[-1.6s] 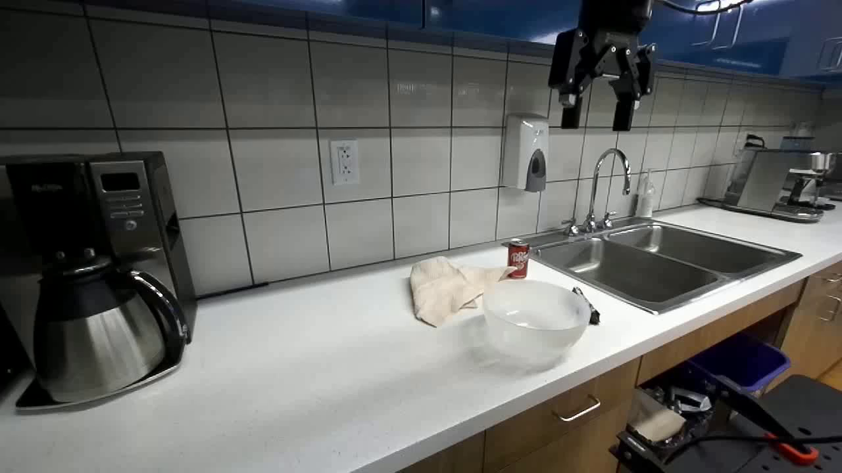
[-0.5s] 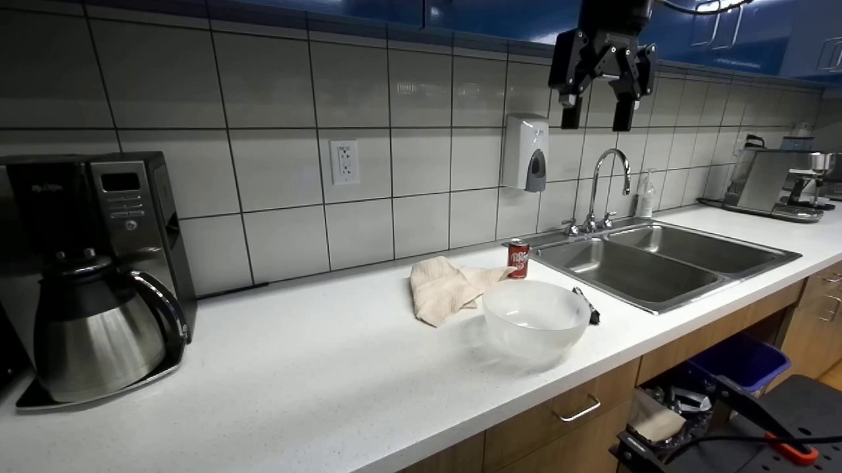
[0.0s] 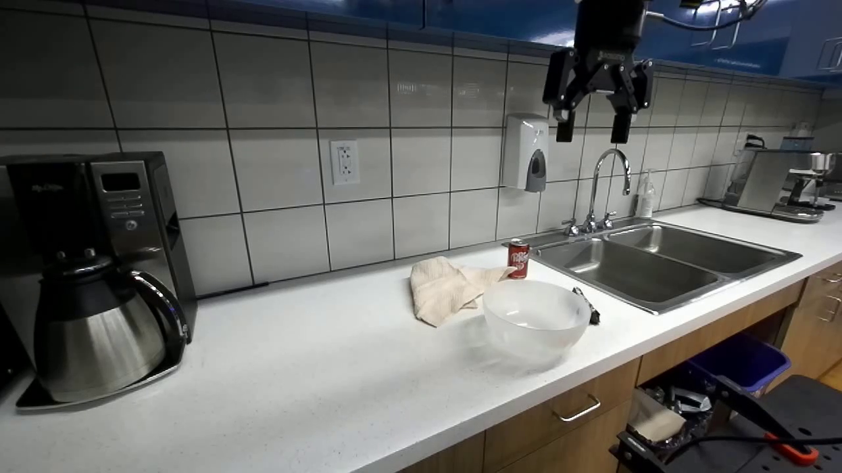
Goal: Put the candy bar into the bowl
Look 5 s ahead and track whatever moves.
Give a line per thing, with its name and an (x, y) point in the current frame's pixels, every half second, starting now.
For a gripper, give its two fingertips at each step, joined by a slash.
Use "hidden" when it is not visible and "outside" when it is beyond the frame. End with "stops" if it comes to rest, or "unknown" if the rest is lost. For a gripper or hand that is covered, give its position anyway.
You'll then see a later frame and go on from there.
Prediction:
gripper: (615, 143)/(567, 142) (636, 166)/(584, 164) (664, 182)/(611, 180) (666, 195)/(618, 195) (653, 214)/(610, 216) (641, 236)/(601, 240) (624, 254)/(586, 257) (616, 268)/(578, 271) (616, 281)/(579, 284) (618, 290)/(581, 295) (618, 291)/(581, 296)

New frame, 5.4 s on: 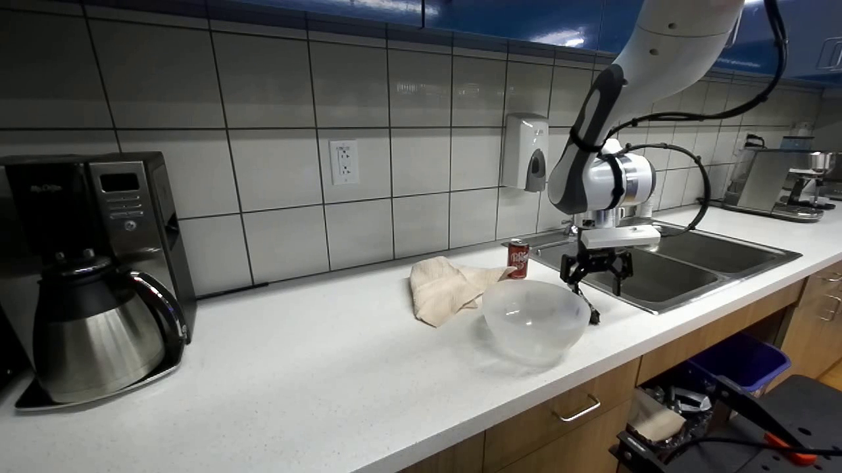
dark wrapped candy bar: (585, 306) (585, 306) (585, 306) (587, 305) (588, 302) (592, 293) (596, 282) (601, 272) (593, 260) (571, 254) (538, 260)
gripper: (615, 296)/(578, 300) (608, 299)/(572, 303) (601, 303)/(577, 306) (593, 304)/(581, 306) (595, 301)/(584, 302) (595, 293)/(585, 295) (596, 280)/(586, 281) (606, 265)/(595, 268) (595, 253)/(585, 256) (572, 246)/(562, 249) (537, 252)/(528, 256)

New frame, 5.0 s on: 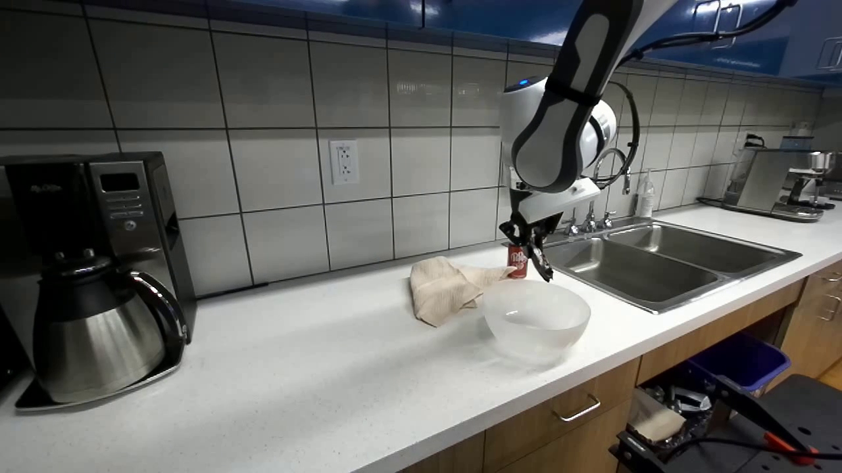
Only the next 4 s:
dark wrapped candy bar: (538, 260) (522, 271) (523, 291) (526, 304) (525, 315) (524, 326) stops
gripper: (537, 252)/(528, 256) (516, 260)/(506, 265) (521, 281)/(512, 286) (527, 299)/(518, 304) (533, 301)/(513, 311) (539, 294)/(504, 310) (537, 286)/(502, 302) (541, 271)/(505, 286) (551, 258)/(513, 274)

